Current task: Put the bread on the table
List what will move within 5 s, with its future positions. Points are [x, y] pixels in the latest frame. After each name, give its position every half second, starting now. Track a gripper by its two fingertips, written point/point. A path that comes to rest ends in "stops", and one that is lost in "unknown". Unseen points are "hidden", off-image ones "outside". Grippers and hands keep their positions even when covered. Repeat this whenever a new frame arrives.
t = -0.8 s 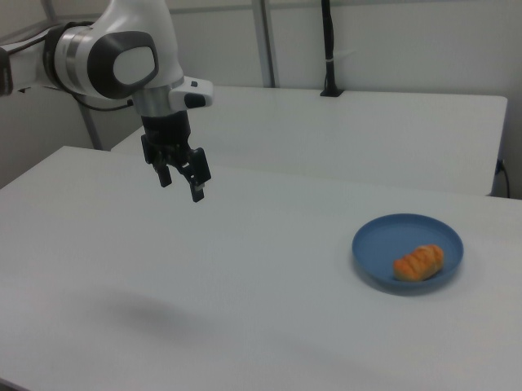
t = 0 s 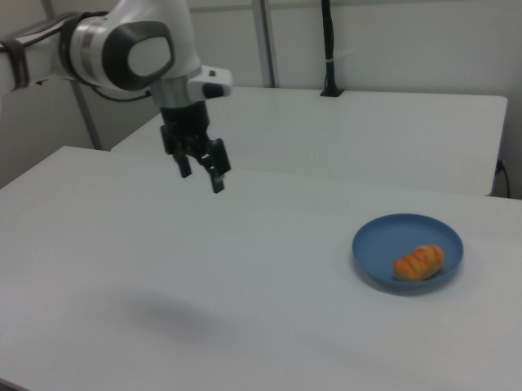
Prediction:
golden bread roll: [418, 263] [418, 263] [418, 263] [418, 263] [418, 263] [420, 262] [423, 260] [362, 231] [275, 192] [188, 206] [101, 227]
gripper: [218, 190]/[188, 176] [321, 208]/[294, 190] [395, 237]/[372, 212] [418, 254]/[396, 228] [421, 261]/[399, 236] [419, 264]/[402, 246] [420, 261]/[414, 256] [426, 227]/[424, 225] [291, 188]/[289, 187] [127, 189]/[124, 188] [9, 228]/[7, 228]

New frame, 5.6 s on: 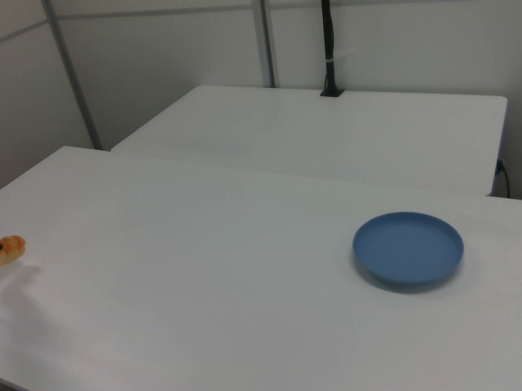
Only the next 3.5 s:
gripper: outside outside outside outside outside [30, 194]/[8, 182] [134, 177]/[105, 167] [198, 187]/[165, 176]

